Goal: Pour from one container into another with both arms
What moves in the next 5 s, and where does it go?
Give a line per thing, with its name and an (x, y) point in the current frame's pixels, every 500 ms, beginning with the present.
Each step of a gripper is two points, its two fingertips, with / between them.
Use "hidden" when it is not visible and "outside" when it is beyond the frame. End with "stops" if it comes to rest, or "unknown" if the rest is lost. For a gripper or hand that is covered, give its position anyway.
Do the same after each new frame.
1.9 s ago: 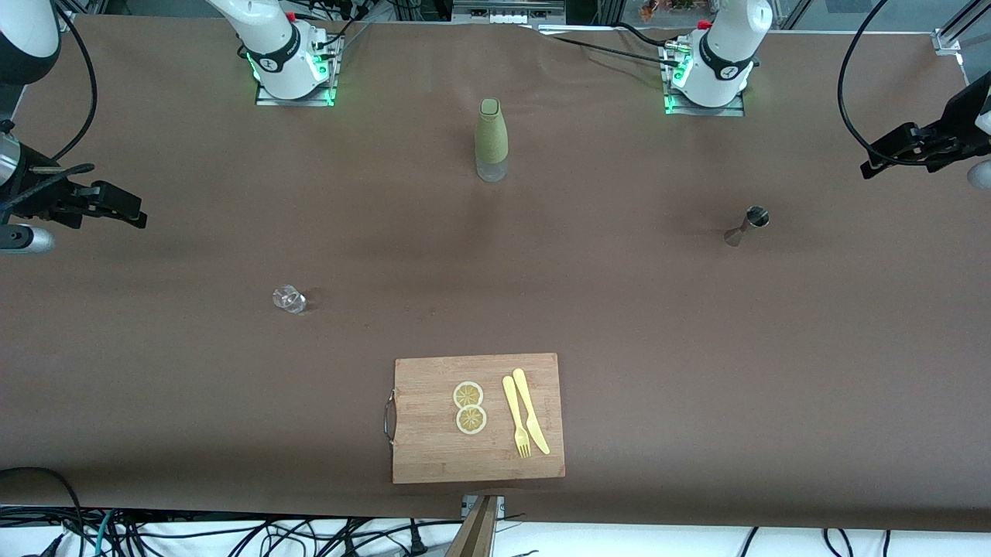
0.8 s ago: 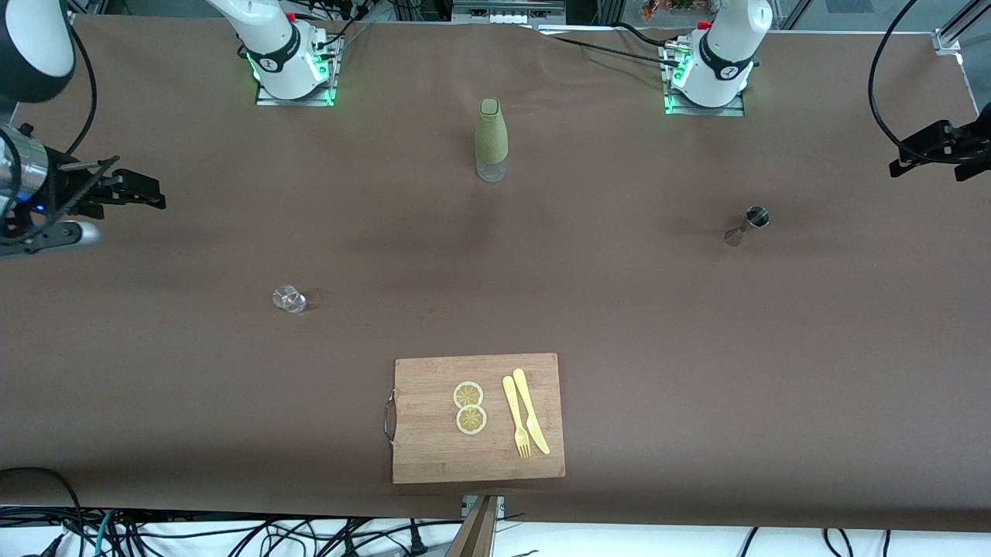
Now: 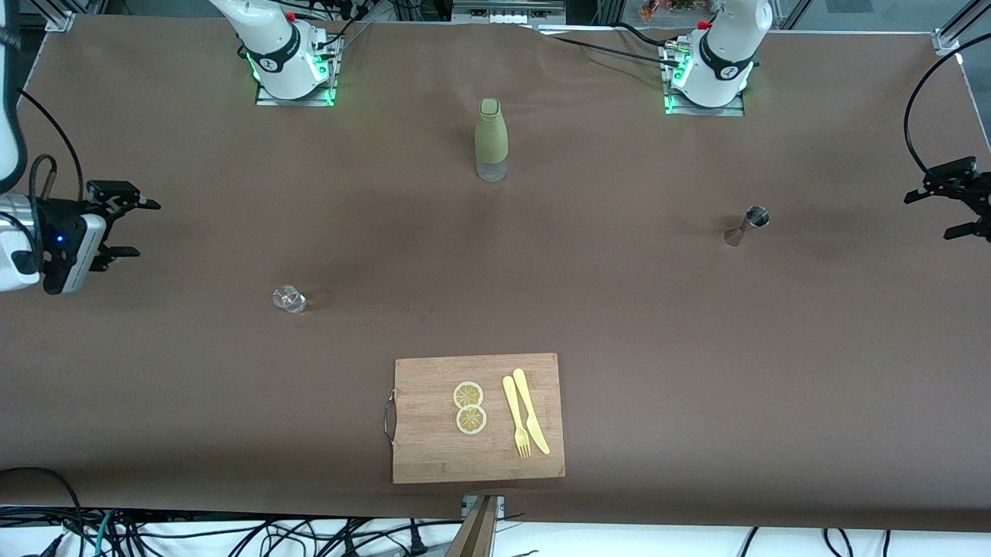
small clear glass: (290, 299) (290, 299) (290, 299) (290, 299) (290, 299) (291, 297) (293, 296) (296, 294) (330, 288) (368, 281) (406, 273)
robot's left gripper: (907, 200)/(944, 233) (892, 208)/(911, 250) (837, 223)/(847, 262) (793, 229)/(801, 265) (767, 222)/(772, 258) (745, 223)/(747, 258) (741, 221)/(742, 252) (738, 216)/(738, 244) (738, 215)/(737, 237) (736, 218)/(735, 230) (738, 220)/(738, 228)
robot's right gripper: (137, 250)/(156, 207) (191, 295)/(190, 251) (234, 314)/(230, 272) (280, 320)/(276, 281) (298, 319)/(294, 281) (308, 312)/(305, 286) (312, 300)/(311, 294) (322, 295)/(321, 289) (364, 274)/(361, 268) (406, 262)/(403, 256) (433, 263)/(430, 256)

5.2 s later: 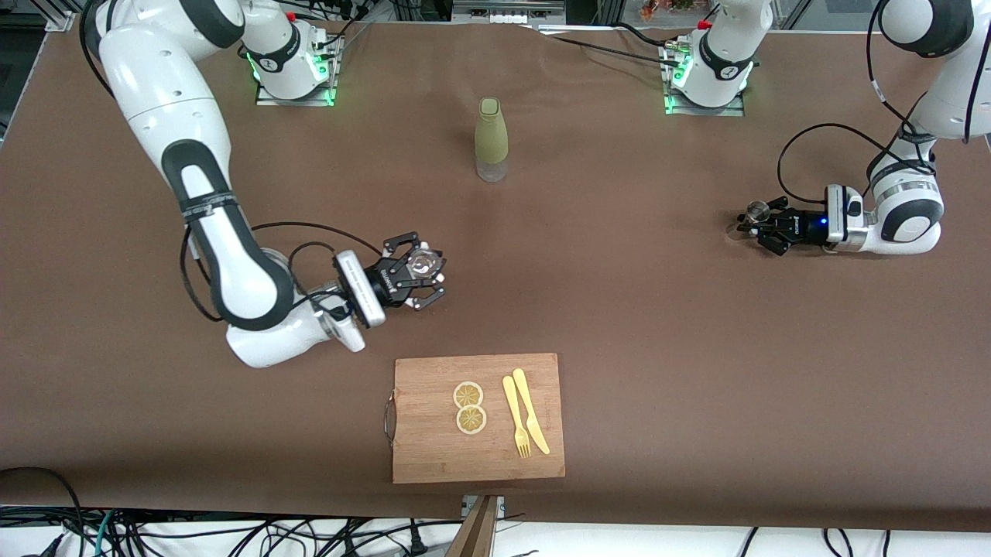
small clear glass: (426, 266) (460, 247) (473, 237) (503, 214) (516, 208) (516, 211) (514, 215) (512, 218) (510, 208) (513, 201) (520, 201)
metal jigger: (748, 220) (750, 224) (724, 255) (670, 286) (598, 289) (572, 270) (549, 250) (528, 231) (530, 230) (533, 226) (531, 216)
robot's left gripper: (738, 220)/(738, 228) (746, 221)/(746, 230) (716, 254)/(716, 263) (659, 286)/(660, 295) (588, 291)/(590, 300) (543, 266)/(545, 275) (524, 241)/(526, 249) (520, 236)/(523, 245) (521, 236)/(524, 245) (523, 232)/(526, 241) (515, 221)/(518, 230)
robot's right gripper: (451, 258)/(448, 251) (482, 238)/(479, 231) (490, 228)/(487, 221) (517, 205)/(514, 198) (527, 199)/(525, 192) (522, 205)/(520, 198) (521, 212)/(520, 205) (515, 205)/(514, 199) (510, 194)/(510, 188) (515, 190)/(514, 184) (521, 189)/(521, 182)

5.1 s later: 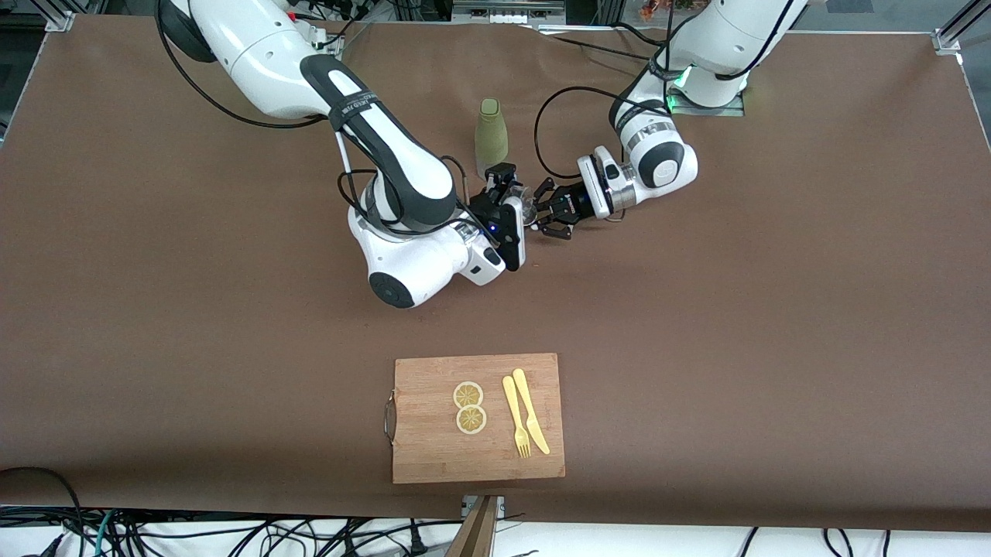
small clear glass: (522, 201) (522, 201) (517, 197) (513, 192) (450, 190) (355, 221) (300, 248) (275, 269) (281, 283) stops
metal jigger: (531, 213) (531, 211) (530, 212) (530, 213) (556, 235) (629, 238) (693, 234) (722, 237) (730, 240) stops
robot's left gripper: (516, 220)/(519, 229) (518, 217)/(521, 226) (518, 217)/(521, 226) (519, 219)/(523, 228) (545, 237)/(549, 246) (617, 243)/(620, 253) (690, 231)/(692, 240) (711, 239)/(712, 247) (723, 241)/(724, 250) (726, 241)/(726, 253) (743, 226)/(745, 262)
robot's right gripper: (521, 189)/(521, 182) (522, 190)/(521, 184) (521, 190)/(520, 184) (513, 185)/(511, 179) (457, 184)/(454, 177) (367, 217)/(363, 210) (325, 245)/(322, 239) (295, 273)/(293, 267) (306, 288)/(306, 283) (311, 291)/(310, 277) (278, 305)/(276, 268)

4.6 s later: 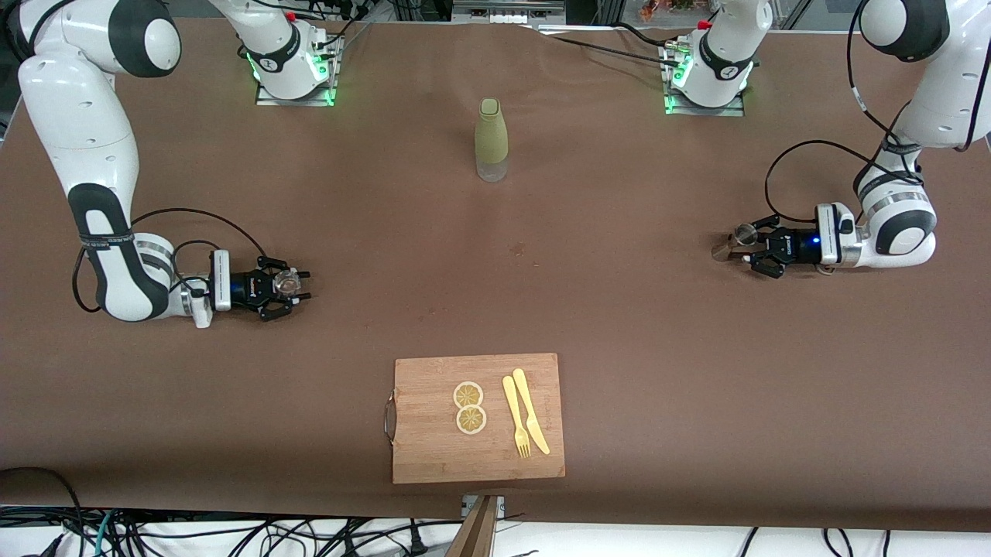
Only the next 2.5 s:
robot's left gripper: (729, 239)/(730, 255) (749, 225)/(751, 263) (815, 214)/(815, 255) (873, 177)/(882, 225) (869, 149)/(904, 184) (861, 151)/(920, 160)
robot's right gripper: (310, 294)/(308, 275) (262, 306)/(261, 268) (172, 293)/(174, 249) (130, 246)/(149, 200) (101, 208)/(144, 180) (71, 182)/(131, 166)

